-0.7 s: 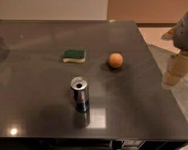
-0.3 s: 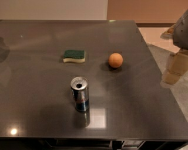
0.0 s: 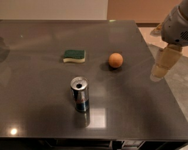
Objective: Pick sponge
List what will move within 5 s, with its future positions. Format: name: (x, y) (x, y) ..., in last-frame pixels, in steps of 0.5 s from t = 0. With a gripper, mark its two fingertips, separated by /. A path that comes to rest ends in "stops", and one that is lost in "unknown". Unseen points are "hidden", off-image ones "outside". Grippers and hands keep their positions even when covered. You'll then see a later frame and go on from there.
green and yellow sponge: (74, 56) (74, 56) (74, 56) (74, 56) (74, 56) (74, 56) (74, 56) (74, 56) (74, 56) (75, 53) (76, 47)
robot gripper: (155, 79)/(151, 34) (134, 70)/(132, 31) (116, 65)/(116, 31) (101, 62)/(103, 32) (92, 62)/(94, 37) (86, 64)/(88, 42) (83, 64)/(85, 46) (81, 63)/(82, 49) (80, 62)/(80, 52) (81, 59)/(82, 49) (85, 53)/(84, 43)

